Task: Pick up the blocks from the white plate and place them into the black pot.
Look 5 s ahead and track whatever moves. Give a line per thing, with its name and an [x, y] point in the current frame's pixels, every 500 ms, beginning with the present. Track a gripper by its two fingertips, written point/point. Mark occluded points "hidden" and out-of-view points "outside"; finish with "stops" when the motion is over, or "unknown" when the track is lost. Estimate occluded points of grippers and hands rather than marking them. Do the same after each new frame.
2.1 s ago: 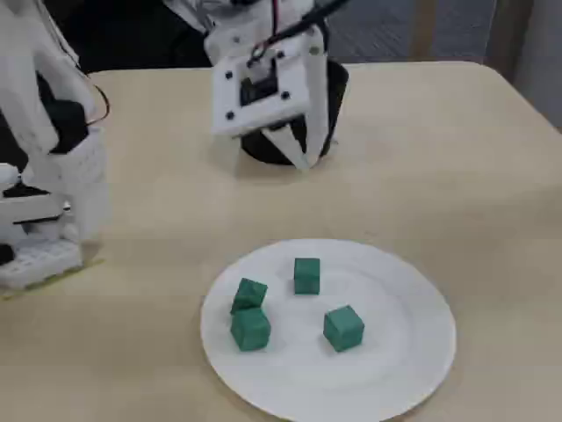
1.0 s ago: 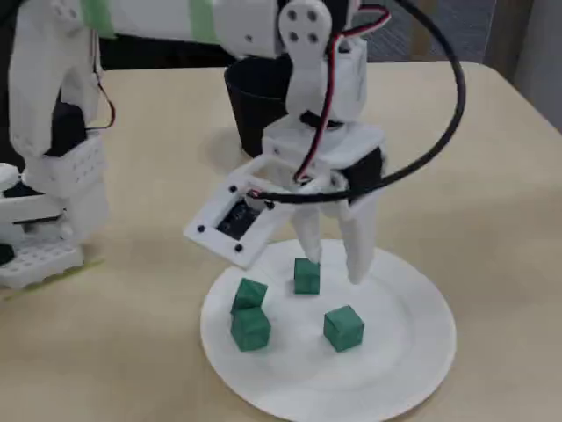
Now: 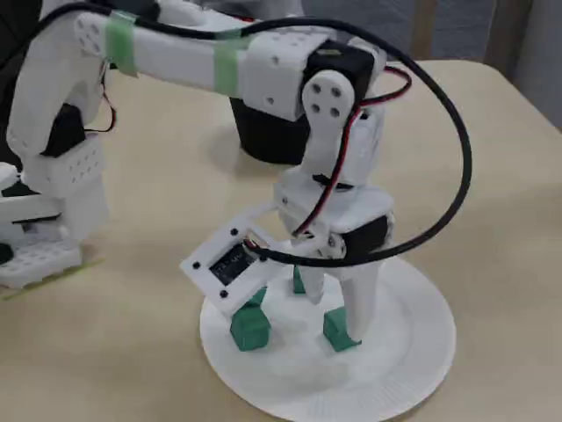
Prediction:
green cube: [343, 328] [353, 327] [405, 248] [411, 99] [298, 18] [288, 44] hidden hidden hidden hidden hidden
gripper: [309, 302]/[344, 335] [332, 322]/[349, 339] [392, 291]/[412, 299] [409, 40]/[424, 27] [289, 27]/[301, 18] [275, 56]/[286, 49] [282, 60]/[311, 42] [333, 28]/[333, 28] [256, 200]/[256, 200] [215, 237]/[221, 238] [217, 276]/[271, 286]

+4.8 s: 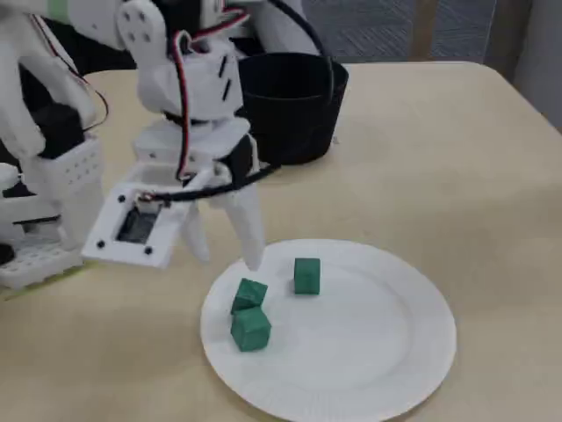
green cube: [249, 297] [249, 297] [249, 297] [249, 297] [261, 300] [328, 197] [348, 113] [313, 88] hidden hidden hidden
gripper: [207, 261]/[249, 268] [236, 281]/[300, 292] [227, 282]/[290, 299] [225, 290]/[282, 309] [229, 297]/[249, 305] [317, 234]/[340, 232] [353, 44]/[367, 29] [302, 69]/[314, 58] [285, 86]/[296, 77] [293, 73]/[295, 71] [341, 145]/[341, 145]

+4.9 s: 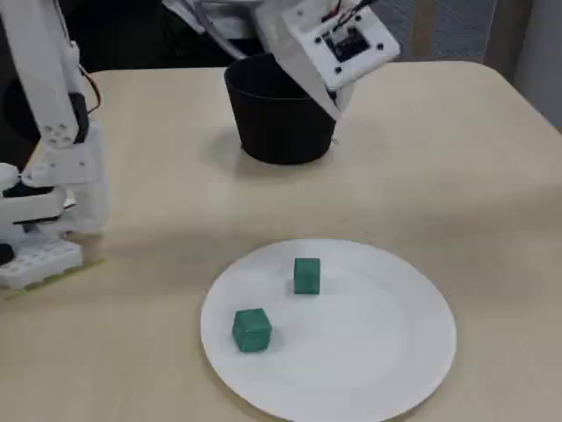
green cube: [251, 330] [251, 330] [251, 330] [251, 330] [251, 330] [250, 328] [289, 282] [351, 146] [334, 18] [292, 37] hidden
gripper: [340, 116]/[340, 116] [270, 234]/[270, 234] [236, 258]/[236, 258] [220, 277]/[238, 311] [217, 287]/[235, 326] [223, 306]/[233, 327] [245, 308]/[256, 324] [365, 149]/[387, 143] [324, 17]/[334, 3] [288, 49]/[297, 38] [282, 64]/[302, 43]

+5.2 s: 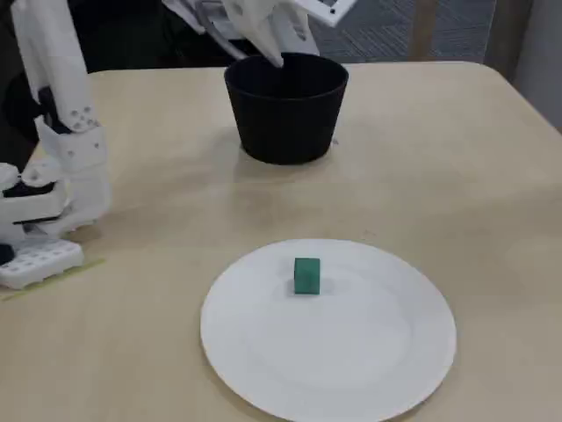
green cube: [306, 276] [306, 276] [306, 276] [306, 276] [306, 276] [306, 276] [299, 276] [305, 257] [341, 182] [345, 59] [291, 18]
gripper: [282, 64]/[302, 42] [350, 113]/[350, 113] [300, 205]/[300, 205] [258, 234]/[271, 238] [244, 250]/[283, 263] [277, 259]/[321, 269] [267, 269]/[306, 280] [274, 275]/[293, 280] [346, 189]/[366, 182] [336, 58]/[350, 43] [282, 25]/[293, 10]

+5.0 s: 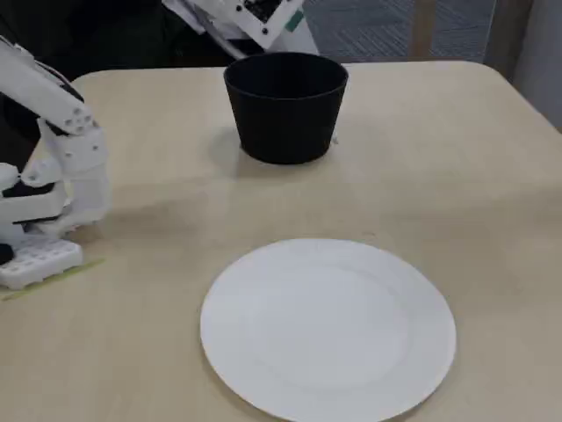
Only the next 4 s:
gripper: [282, 25]/[293, 10] [270, 40]/[279, 26] [269, 61]/[284, 37] [284, 64]/[286, 62] [268, 145]/[268, 145] [252, 190]/[252, 190] stops

